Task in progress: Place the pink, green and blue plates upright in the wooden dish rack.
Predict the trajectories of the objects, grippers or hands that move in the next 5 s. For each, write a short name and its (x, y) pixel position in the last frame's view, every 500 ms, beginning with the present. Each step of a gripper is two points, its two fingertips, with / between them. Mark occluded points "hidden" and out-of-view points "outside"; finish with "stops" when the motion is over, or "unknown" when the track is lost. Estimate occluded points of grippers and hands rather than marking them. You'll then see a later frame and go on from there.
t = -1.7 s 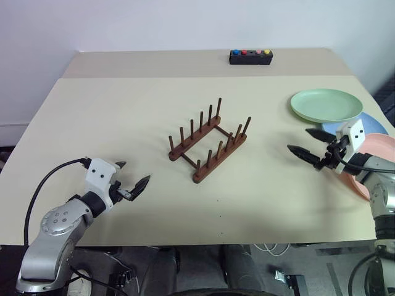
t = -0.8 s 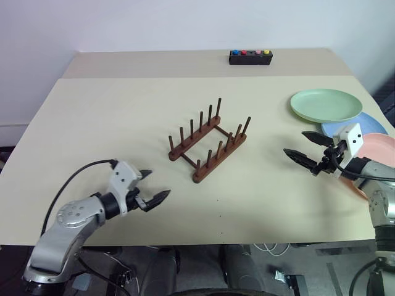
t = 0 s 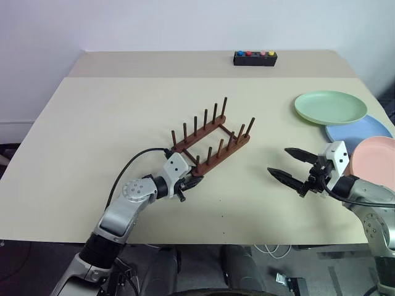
wooden dish rack: (212, 140) (235, 145) (250, 148) (252, 149) (251, 146) (250, 140) (248, 134) stops
pink plate: (384, 170) (384, 170) (384, 170) (384, 170) (384, 170) (384, 170) (384, 170) (384, 170) (384, 170) (384, 169) (389, 156)
left gripper: (196, 167)/(204, 177) (207, 163)/(213, 174) (216, 160)/(219, 173) (208, 159)/(211, 176) (194, 158)/(201, 176) (202, 156)/(207, 166) (210, 153)/(214, 157) (215, 169)/(217, 173) (225, 181)/(227, 186) (232, 178)/(234, 184) (231, 178)/(233, 184)
right gripper: (267, 168)/(285, 149) (275, 177)/(293, 158) (282, 183)/(302, 164) (289, 181)/(305, 167) (290, 175)/(297, 169) (282, 167)/(287, 163) (275, 159)/(278, 157) (303, 167)/(316, 158) (336, 176)/(363, 159) (344, 185)/(362, 174) (363, 174)/(367, 171)

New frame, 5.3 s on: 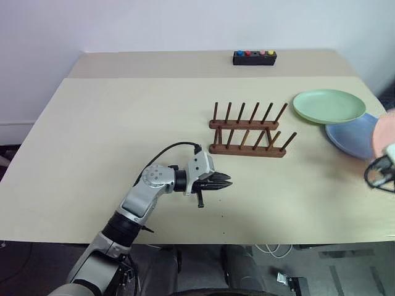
pink plate: (394, 139) (354, 46) (306, 68) (298, 81) (296, 88) (296, 104) (291, 113) stops
green plate: (330, 107) (330, 107) (330, 107) (330, 107) (330, 107) (330, 107) (330, 107) (330, 107) (331, 105) (336, 97) (347, 53)
left gripper: (231, 177)/(233, 183) (225, 172)/(227, 178) (222, 170)/(224, 175) (219, 169)/(222, 174) (218, 168)/(221, 172) (217, 166)/(220, 171) (217, 166)/(219, 171) (216, 167)/(219, 172) (214, 167)/(217, 172) (214, 166)/(216, 171) (211, 160)/(213, 165)
right gripper: (374, 162)/(377, 158) (326, 84)/(336, 79) (301, 90)/(313, 86) (300, 98)/(312, 95) (300, 101)/(312, 98) (305, 99)/(325, 95) (329, 86)/(350, 78) (323, 125)/(347, 107) (315, 129)/(329, 116) (318, 122)/(323, 118) (334, 70)/(342, 65)

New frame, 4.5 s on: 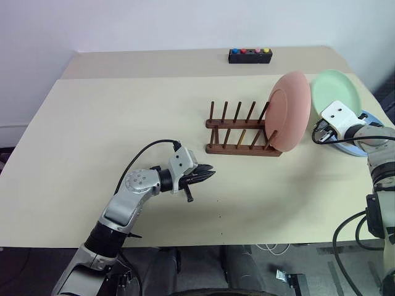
green plate: (336, 97) (347, 53) (358, 10) (286, 32) (266, 70) (264, 85) (260, 112) stops
left gripper: (214, 166)/(216, 171) (211, 160)/(213, 165) (208, 154)/(211, 159) (200, 151)/(203, 156) (199, 153)/(202, 157) (200, 154)/(203, 158) stops
right gripper: (318, 122)/(323, 118) (334, 70)/(342, 65) (349, 18)/(362, 13) (283, 61)/(301, 55) (267, 91)/(283, 89) (262, 101)/(277, 100) (257, 104)/(275, 94) (257, 104)/(276, 89) (256, 106)/(276, 87) (255, 109)/(277, 84) (259, 111)/(280, 85)

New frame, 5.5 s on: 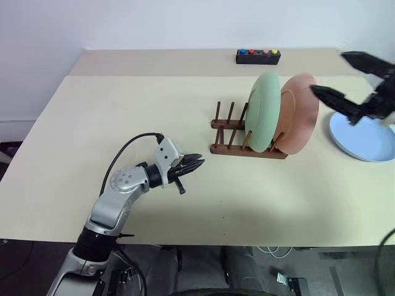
blue plate: (359, 134) (359, 134) (359, 134) (367, 131) (388, 3) hidden (230, 68) (228, 88) (227, 109) stops
left gripper: (202, 155)/(206, 160) (206, 155)/(209, 159) (206, 155)/(209, 160) (204, 157)/(207, 162) (204, 157)/(207, 162) (188, 151)/(191, 156) (178, 152)/(181, 156) (179, 151)/(183, 155) (179, 151)/(183, 155) (180, 151)/(184, 155) (185, 153)/(188, 157)
right gripper: (310, 86)/(340, 54) (331, 137)/(356, 115) (333, 154)/(353, 139) (343, 147)/(349, 141) (373, 23)/(380, 18) (279, 25)/(290, 24) (230, 86)/(242, 83) (228, 96)/(238, 93) (222, 99)/(236, 93) (226, 100)/(244, 88) (276, 97)/(297, 66)

